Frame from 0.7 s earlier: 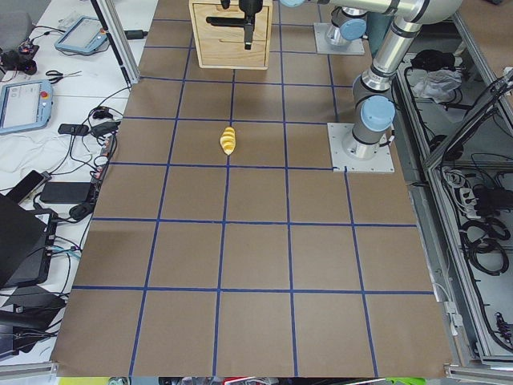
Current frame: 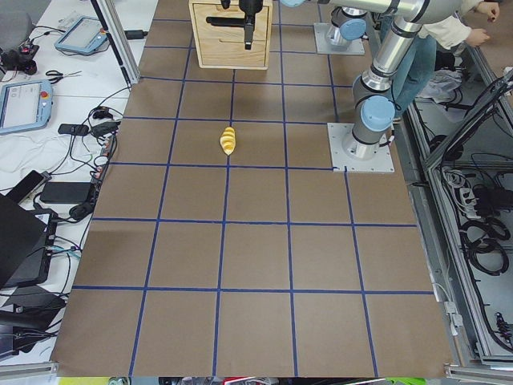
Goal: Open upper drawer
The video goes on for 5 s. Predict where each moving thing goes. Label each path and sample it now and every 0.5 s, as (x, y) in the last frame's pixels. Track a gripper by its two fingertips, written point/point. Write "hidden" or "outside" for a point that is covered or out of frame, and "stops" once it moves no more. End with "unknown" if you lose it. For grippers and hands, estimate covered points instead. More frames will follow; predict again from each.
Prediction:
wooden drawer with black handle: (230, 20) (230, 20) (230, 20) (230, 20) (230, 20) (230, 20) (230, 22) (229, 24) (229, 27) (228, 34) (228, 40)
black robot gripper: (248, 50)/(248, 45) (248, 50)/(249, 45) (249, 50)/(250, 46) (244, 47)/(245, 42) (238, 42)/(238, 38) (231, 38)/(232, 33) (230, 45)/(230, 40) (229, 53)/(230, 48) (228, 61)/(229, 56) (227, 70)/(228, 65) (228, 75)/(229, 71)

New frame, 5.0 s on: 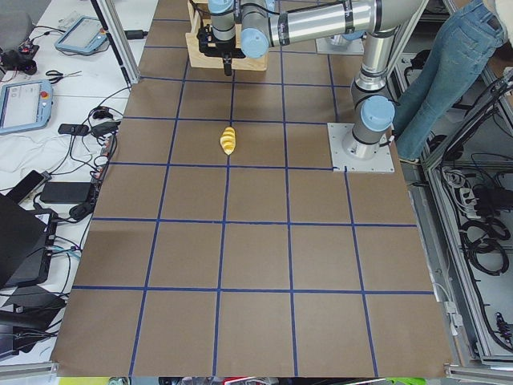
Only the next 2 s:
black robot gripper: (228, 75)/(228, 71) (230, 74)/(231, 69) (232, 72)/(233, 67) (236, 61)/(237, 56) (238, 55)/(239, 51)

